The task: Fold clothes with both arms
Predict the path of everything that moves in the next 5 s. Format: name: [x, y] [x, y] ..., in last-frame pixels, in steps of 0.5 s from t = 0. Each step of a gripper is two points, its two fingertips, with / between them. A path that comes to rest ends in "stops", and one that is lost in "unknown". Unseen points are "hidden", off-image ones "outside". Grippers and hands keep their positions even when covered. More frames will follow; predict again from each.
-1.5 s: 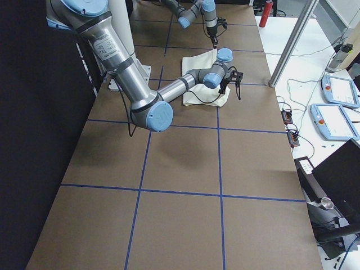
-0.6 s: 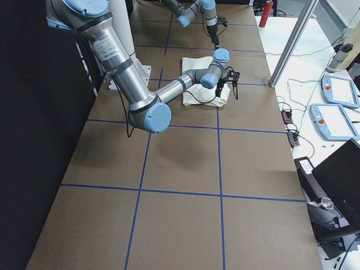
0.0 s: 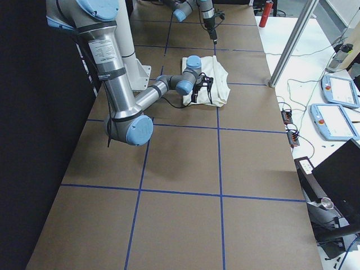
cream shirt: [205, 81] [205, 81] [205, 81] [198, 86] [191, 91] [183, 94] [177, 97] stops
robot's left gripper: [212, 40]/[215, 45] [211, 39]/[214, 43] [211, 38]/[214, 43] [211, 38]/[214, 43] [211, 38]/[214, 43] [205, 42]/[208, 46] [183, 57]/[188, 61] [169, 66]/[174, 70] [168, 68]/[172, 72] [168, 69]/[171, 72] [170, 71]/[170, 71]
robot's right gripper: [199, 91]/[196, 102] [192, 97]/[189, 107] [190, 100]/[188, 105] [182, 101]/[182, 101] [158, 108]/[158, 108] [145, 108]/[145, 110] [168, 85]/[164, 98] [182, 74]/[178, 88] stops

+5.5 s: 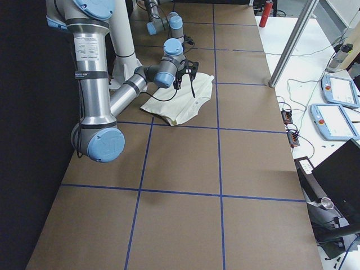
cream shirt: [180, 96] [193, 90] [204, 84] stops
robot's left gripper: [181, 66]/[181, 66] [207, 63]/[207, 63] [229, 64]/[229, 64] [234, 68]/[234, 68] [233, 67]/[233, 67] [233, 65]/[235, 67] [227, 57]/[233, 62] [218, 47]/[222, 51] [211, 42]/[215, 45] [209, 43]/[213, 47] [208, 44]/[212, 48]
robot's right gripper: [184, 74]/[180, 88] [184, 74]/[180, 88] [185, 75]/[180, 89] [185, 76]/[181, 90] [185, 77]/[181, 90] [185, 77]/[181, 90] [188, 82]/[184, 95] [185, 82]/[183, 92] [182, 82]/[181, 91] [177, 86]/[177, 94] [173, 89]/[173, 96]

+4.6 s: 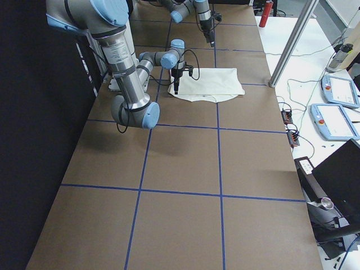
robot's left gripper: [209, 43]/[213, 47] [208, 44]/[212, 48] [206, 45]/[210, 49] [204, 47]/[208, 51] [203, 48]/[207, 52] [191, 56]/[197, 59] [172, 66]/[178, 69] [167, 66]/[174, 70] [168, 67]/[174, 71] [169, 69]/[172, 71] [171, 69]/[171, 69]
robot's right gripper: [177, 87]/[176, 94] [173, 90]/[172, 97] [173, 92]/[172, 98] [177, 97]/[177, 103] [182, 95]/[182, 102] [186, 79]/[187, 88] [187, 73]/[188, 83] stops

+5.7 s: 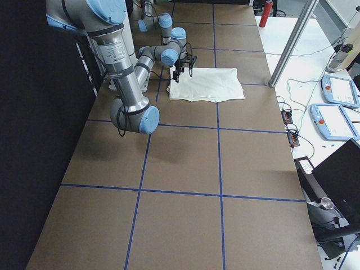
robot's right gripper: [182, 73]/[177, 82] [174, 82]/[167, 90] [174, 84]/[166, 92] [176, 85]/[168, 93] [176, 87]/[168, 95] [175, 87]/[168, 95] [175, 88]/[167, 95] [175, 88]/[167, 96] [175, 89]/[167, 96] [176, 85]/[168, 93] [176, 88]/[169, 95]

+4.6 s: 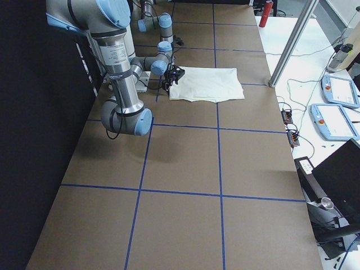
cream shirt: [206, 84] [206, 84] [206, 84] [206, 84] [206, 84] [206, 84] [206, 84] [205, 85] [205, 85] [202, 83] [199, 81]
robot's right gripper: [176, 85]/[169, 93] [176, 88]/[168, 96] [176, 89]/[169, 96] [173, 92]/[171, 94] [172, 93]/[172, 93] [174, 91]/[170, 95] [175, 89]/[167, 96] [175, 90]/[167, 97] [172, 93]/[170, 95] [173, 90]/[172, 91] [172, 84]/[172, 85]

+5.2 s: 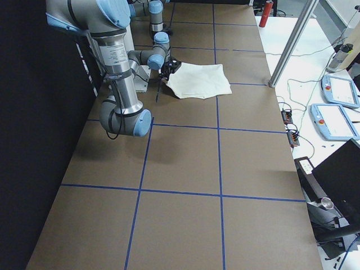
cream shirt: [197, 80] [199, 80] [202, 79] [205, 79] [205, 79] [205, 79] [206, 80] [206, 80] [206, 80] [205, 80] [203, 80]
robot's left gripper: [160, 58]/[160, 58] [159, 53]/[159, 53] [182, 49]/[182, 49] [208, 55]/[208, 55] [216, 58]/[218, 59] [217, 53]/[222, 57] [206, 59]/[210, 60] [199, 65]/[203, 66] [198, 66]/[201, 67] [191, 66]/[194, 67] [181, 67]/[182, 68]
robot's right gripper: [168, 80]/[168, 81] [164, 75]/[164, 75] [188, 70]/[188, 70] [213, 74]/[213, 74] [221, 79]/[219, 82] [229, 74]/[224, 83] [229, 74]/[224, 84] [230, 75]/[226, 85] stops

